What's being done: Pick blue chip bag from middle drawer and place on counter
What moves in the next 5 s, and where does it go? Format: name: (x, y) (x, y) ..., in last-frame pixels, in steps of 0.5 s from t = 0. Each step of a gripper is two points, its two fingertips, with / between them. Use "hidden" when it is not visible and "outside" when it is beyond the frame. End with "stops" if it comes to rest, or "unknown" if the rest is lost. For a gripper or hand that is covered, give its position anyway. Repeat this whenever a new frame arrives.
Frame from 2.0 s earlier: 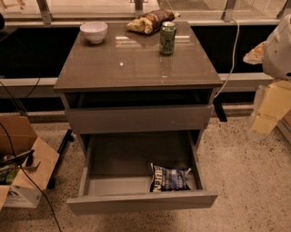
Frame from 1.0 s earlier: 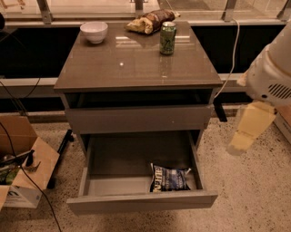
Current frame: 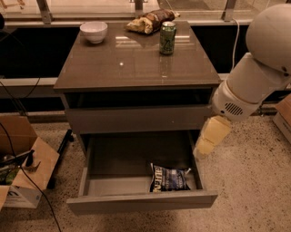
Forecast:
blue chip bag: (170, 179) (170, 179) (170, 179) (170, 179) (170, 179) (170, 179) (170, 179) (170, 179) (170, 179) (167, 179) (160, 180)
robot gripper: (198, 156)/(211, 104) (190, 154)/(204, 109) (181, 151)/(197, 113) (174, 152)/(191, 117) (167, 153)/(186, 121) (164, 154)/(184, 128) (162, 158)/(183, 135) (161, 161)/(181, 142) (159, 164)/(179, 149) (158, 168)/(177, 156) (157, 173)/(174, 165)

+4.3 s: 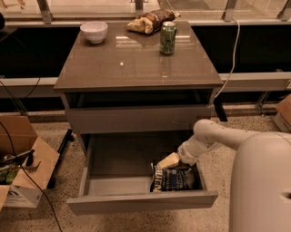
blue chip bag: (170, 179) (163, 180) (156, 181) (151, 182) (150, 181) (152, 180) (159, 174) (169, 154) (178, 124) (185, 92) (186, 75)
robot gripper: (159, 167)/(178, 154) (157, 172)/(175, 162) (156, 177)/(171, 170) (156, 180)/(169, 177) (160, 181)/(167, 179) (164, 180)/(168, 179) (169, 171)/(172, 171) (179, 152)/(183, 152) (190, 120)/(194, 119) (197, 83)/(202, 82) (200, 66)/(205, 65)

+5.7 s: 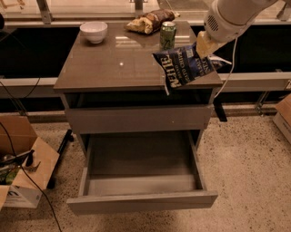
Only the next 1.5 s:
blue chip bag: (186, 65) (166, 53) (153, 49) (147, 49)
robot gripper: (200, 56)/(205, 55) (179, 44)/(184, 43) (165, 40)/(170, 39) (159, 40)/(164, 39)

